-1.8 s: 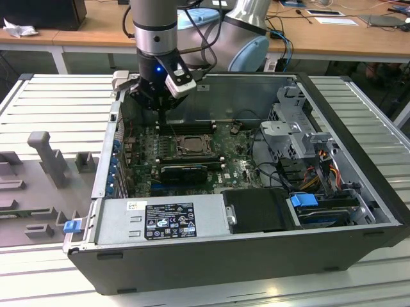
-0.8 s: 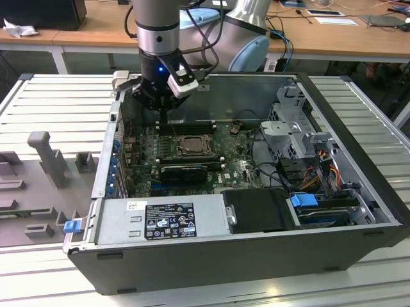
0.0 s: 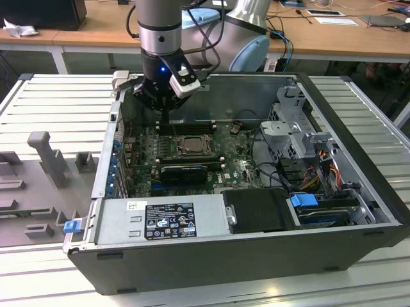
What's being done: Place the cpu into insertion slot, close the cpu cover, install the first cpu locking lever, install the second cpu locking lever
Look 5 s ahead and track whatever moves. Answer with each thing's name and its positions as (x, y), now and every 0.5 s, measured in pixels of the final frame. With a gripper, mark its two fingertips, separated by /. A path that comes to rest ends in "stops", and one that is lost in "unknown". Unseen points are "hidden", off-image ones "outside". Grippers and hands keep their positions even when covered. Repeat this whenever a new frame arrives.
metal cpu locking lever: (174, 128) (175, 127) (176, 127) (177, 127) (183, 129) (188, 131) stops
gripper: (166, 123)/(166, 123) (168, 123)/(167, 123) (170, 122)/(170, 122) (173, 122)/(172, 122) (174, 122)/(174, 122) (176, 122)/(176, 122) (177, 122)/(177, 122) stops

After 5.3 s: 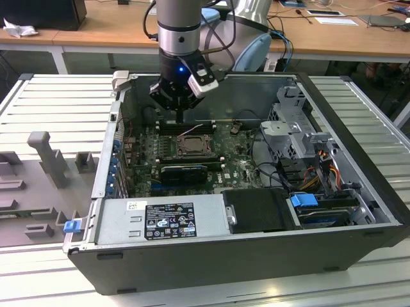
gripper: (180, 122)/(180, 122) (181, 122)/(181, 122) (181, 122)/(181, 122) (182, 122)/(182, 122) (182, 122)/(182, 122) (184, 122)/(183, 122) (185, 124)/(185, 124) (188, 127)/(187, 127) stops

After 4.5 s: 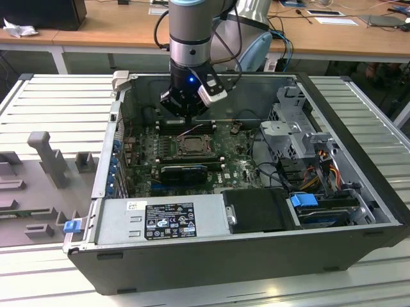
gripper: (188, 128)/(188, 128) (188, 128)/(188, 128) (189, 127)/(189, 127) (193, 127)/(193, 127) (196, 128)/(196, 128) (197, 129)/(197, 129) (198, 131)/(198, 131) (198, 133)/(198, 133) stops

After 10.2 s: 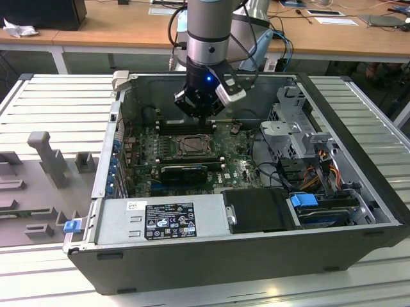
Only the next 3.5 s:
gripper: (201, 129)/(201, 129) (202, 130)/(201, 131) (202, 129)/(201, 129) (202, 128)/(202, 128) (202, 132)/(202, 132) (202, 136)/(202, 136) (201, 140)/(201, 140) (200, 146)/(200, 146)

